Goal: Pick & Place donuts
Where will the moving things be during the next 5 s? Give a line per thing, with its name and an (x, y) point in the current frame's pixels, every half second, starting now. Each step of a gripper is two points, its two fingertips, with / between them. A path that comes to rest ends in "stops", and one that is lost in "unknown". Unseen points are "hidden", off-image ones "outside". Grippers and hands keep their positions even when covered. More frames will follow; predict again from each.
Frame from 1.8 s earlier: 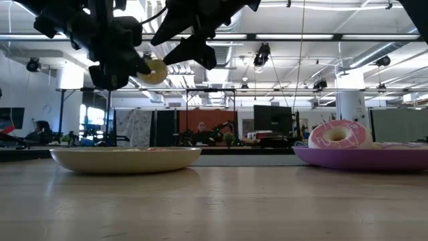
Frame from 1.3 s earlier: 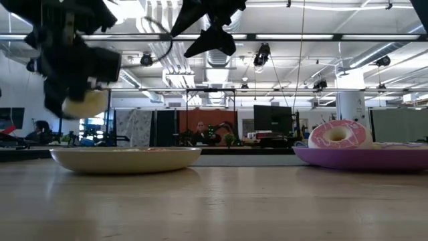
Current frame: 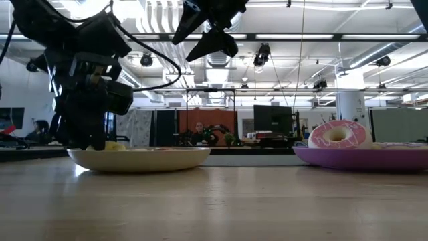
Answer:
robot's left gripper: (97, 150)/(100, 146) (92, 146)/(94, 142) (88, 120)/(90, 117) (109, 75)/(109, 70) (115, 42)/(114, 36) (125, 17)/(123, 9) (118, 46)/(116, 40) (98, 49)/(96, 43) (96, 49)/(94, 43) (94, 58)/(91, 52) (95, 59)/(92, 52)
robot's right gripper: (174, 44)/(186, 59) (175, 44)/(186, 59) (187, 53)/(197, 66) (251, 51)/(258, 60) (315, 20)/(322, 37) outside/(300, 8) (314, 32)/(308, 52) (319, 43)/(313, 63) (322, 37)/(315, 57) (337, 3)/(326, 26) outside/(342, 4)

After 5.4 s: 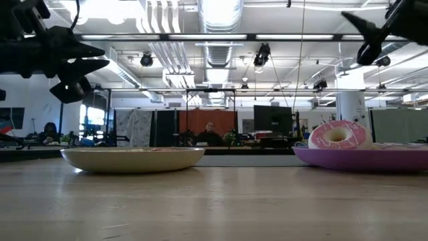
robot's right gripper: outside/(342, 9) (335, 21)/(329, 40) (334, 23)/(328, 42) (332, 27)/(328, 41) (343, 48)/(331, 60) stops

